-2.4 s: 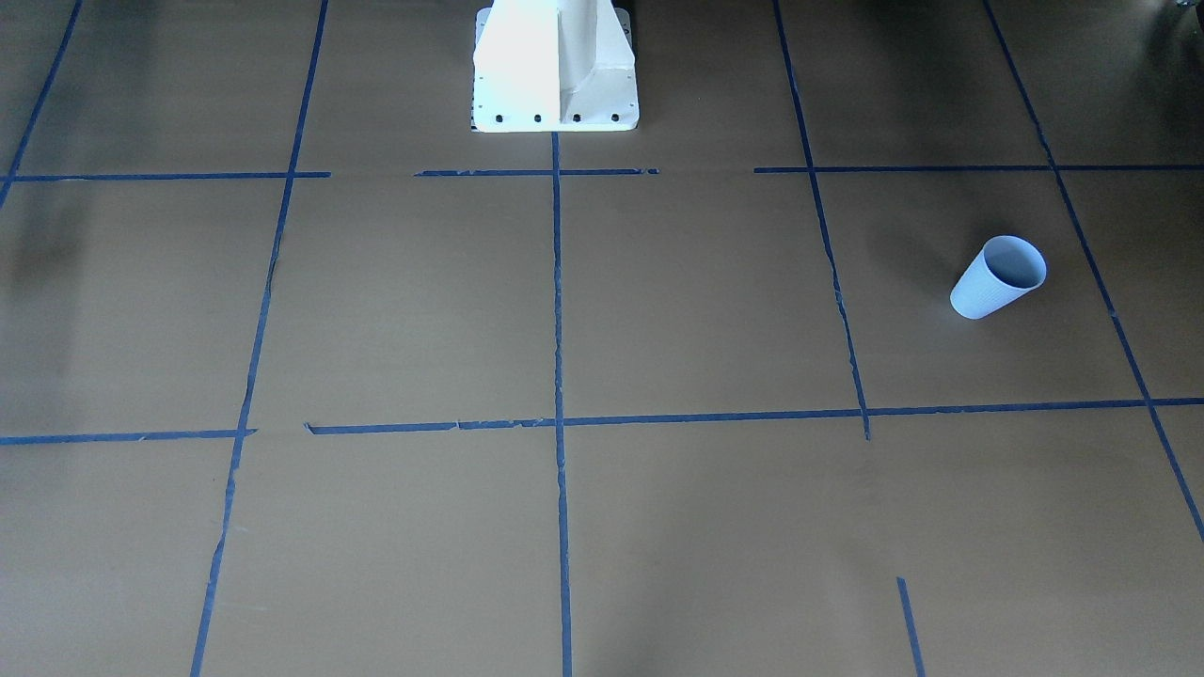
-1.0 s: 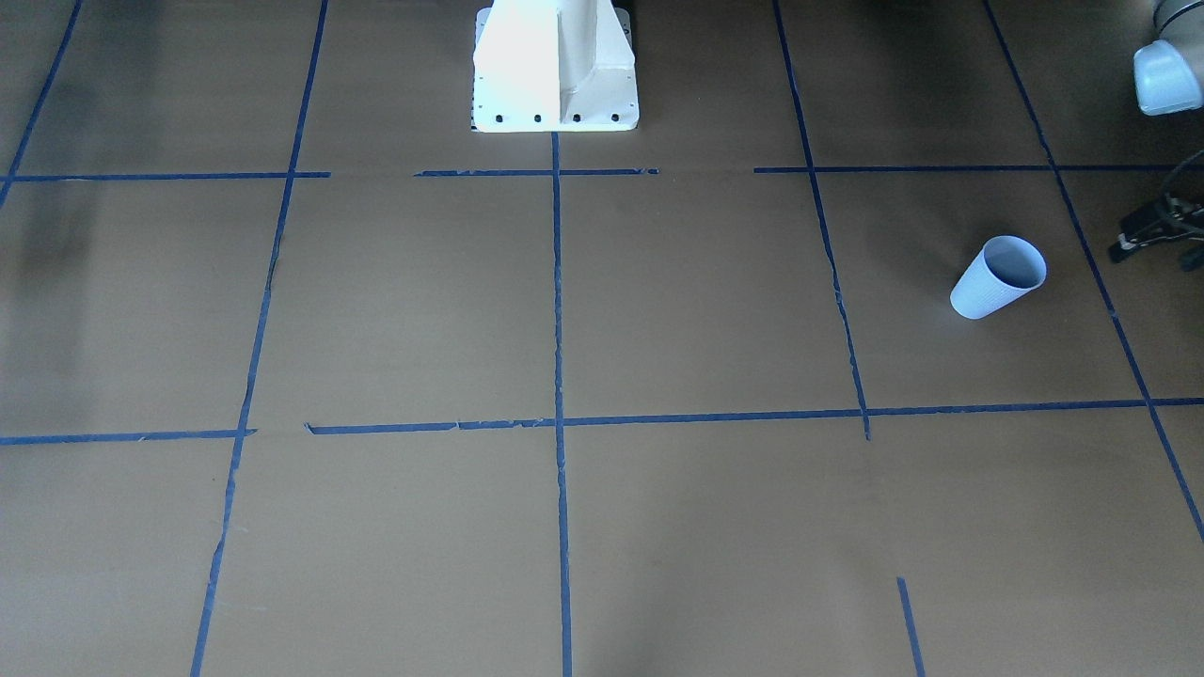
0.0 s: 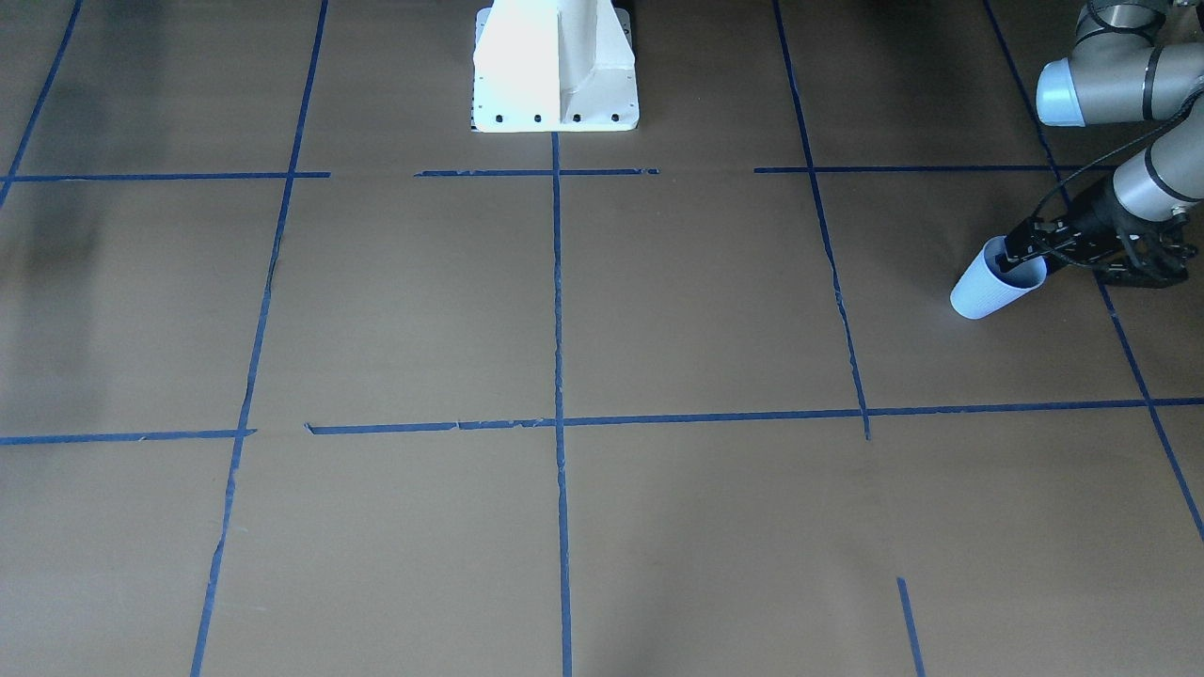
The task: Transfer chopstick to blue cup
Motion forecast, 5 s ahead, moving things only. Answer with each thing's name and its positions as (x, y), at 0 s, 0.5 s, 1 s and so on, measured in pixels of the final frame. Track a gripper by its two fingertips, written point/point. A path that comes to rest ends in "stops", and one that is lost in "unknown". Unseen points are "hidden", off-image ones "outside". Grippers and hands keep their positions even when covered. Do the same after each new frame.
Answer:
blue cup: (997, 276) (953, 289) (863, 292) (672, 275) (583, 265) (553, 260) stops
robot's left gripper: (1051, 268)/(998, 264) (1010, 274)/(1005, 274) (876, 297)/(874, 297) (671, 274)/(668, 274) (600, 248)/(597, 248) (582, 249)/(579, 249) (578, 252)/(569, 252) (627, 253)/(574, 254) (670, 254)/(602, 257) (679, 252)/(610, 254) (682, 244)/(613, 245)

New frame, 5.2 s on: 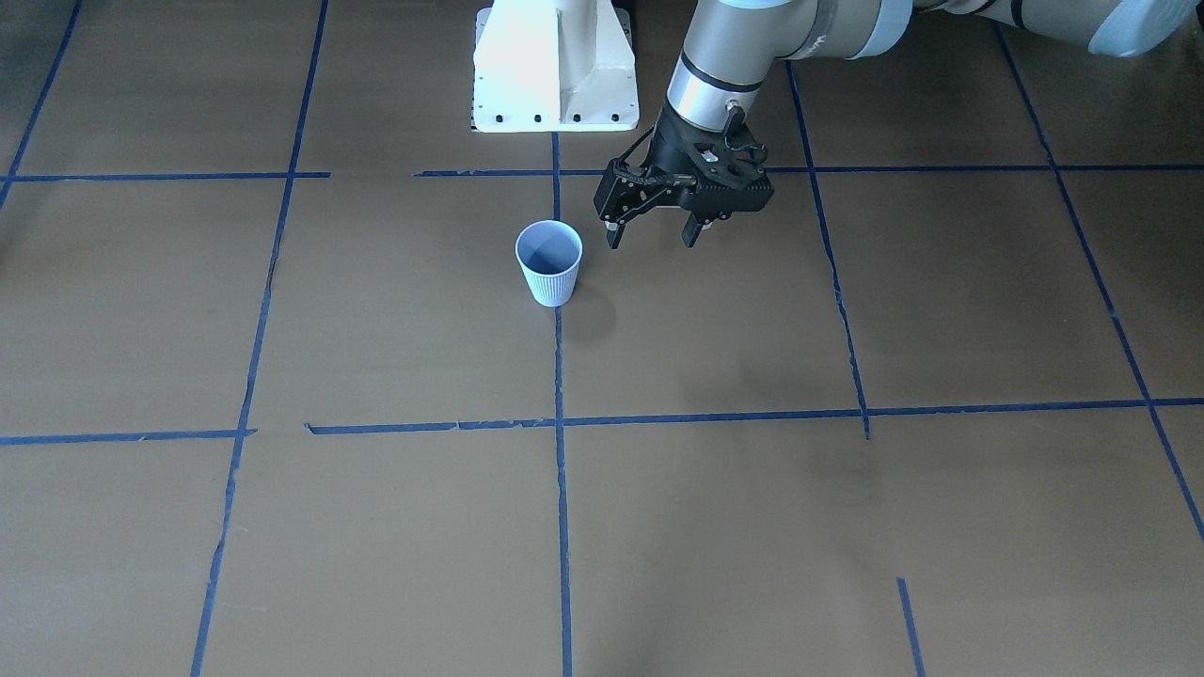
pink chopstick: hidden hidden hidden hidden hidden hidden hidden (424, 200) (468, 190) (501, 207) (514, 226)
robot's left gripper: (682, 243)/(613, 244) (682, 236)/(613, 236) (685, 229)/(615, 227) (685, 228)/(615, 226) (685, 229)/(616, 228) (686, 229)/(617, 227) (714, 240)/(645, 239) (735, 252)/(667, 251) stops
robot's right gripper: outside outside outside outside outside outside (251, 150)/(245, 153) (418, 177)/(413, 180) (464, 166)/(458, 169) (482, 185)/(476, 186) (503, 194)/(472, 203)

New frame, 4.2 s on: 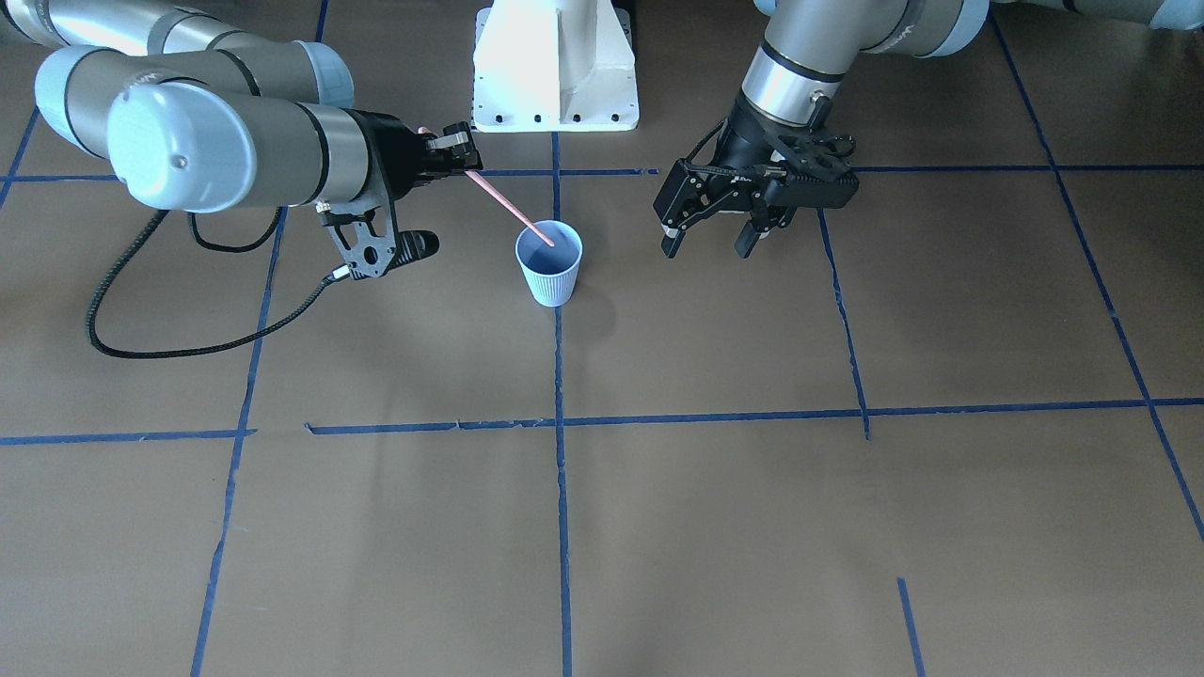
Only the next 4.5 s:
pink chopstick: (487, 186) (511, 221) stops
robot's left gripper: (736, 254)/(668, 253) (735, 257)/(668, 257) (758, 268)/(690, 269) (925, 313)/(853, 318) (1144, 336)/(1064, 333) outside outside outside outside outside
robot's right gripper: (474, 167)/(468, 170) (492, 195)/(482, 198) (483, 200)/(433, 215) (296, 269)/(218, 278) (0, 305)/outside outside outside outside outside outside

